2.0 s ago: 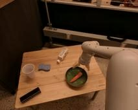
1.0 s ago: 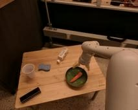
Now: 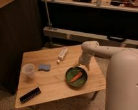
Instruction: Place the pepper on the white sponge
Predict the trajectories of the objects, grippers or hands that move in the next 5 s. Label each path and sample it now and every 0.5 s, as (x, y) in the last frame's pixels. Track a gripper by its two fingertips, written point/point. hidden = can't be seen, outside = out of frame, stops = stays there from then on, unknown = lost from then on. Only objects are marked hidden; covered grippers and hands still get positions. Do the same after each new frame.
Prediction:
orange-red chili pepper: (77, 77) (77, 77) (77, 77) (77, 77) (77, 77) (77, 77) (75, 72) (64, 70) (56, 70) (54, 69) (54, 63)
robot's right gripper: (73, 68)/(87, 69) (71, 70)/(85, 73) (69, 73)/(83, 76) (69, 74)/(82, 78) (72, 75)/(80, 78) (76, 75)/(77, 75) (75, 70)/(76, 70) (61, 67)/(62, 67) (52, 68)/(53, 68) (52, 68)/(53, 68) (52, 65)/(53, 65)

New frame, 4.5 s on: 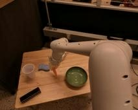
orange-red chili pepper: (54, 69) (54, 63) (53, 58) (50, 58) (48, 57) (46, 57) (44, 59) (42, 61) (42, 62) (43, 63) (43, 63)
robot's right gripper: (52, 68)/(53, 68) (52, 65)/(53, 65) (52, 57)/(53, 56) (52, 57)/(53, 56) (47, 57)/(47, 57) (45, 58)/(46, 57) (43, 59)/(43, 58) (42, 61)/(42, 61) (42, 63)/(42, 63) (42, 64)/(42, 63) (42, 64)/(42, 64)

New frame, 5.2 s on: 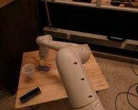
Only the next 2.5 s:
robot's right gripper: (42, 64)/(42, 64) (42, 65)/(42, 65) (42, 66)/(42, 65) (42, 69)/(44, 64) stops

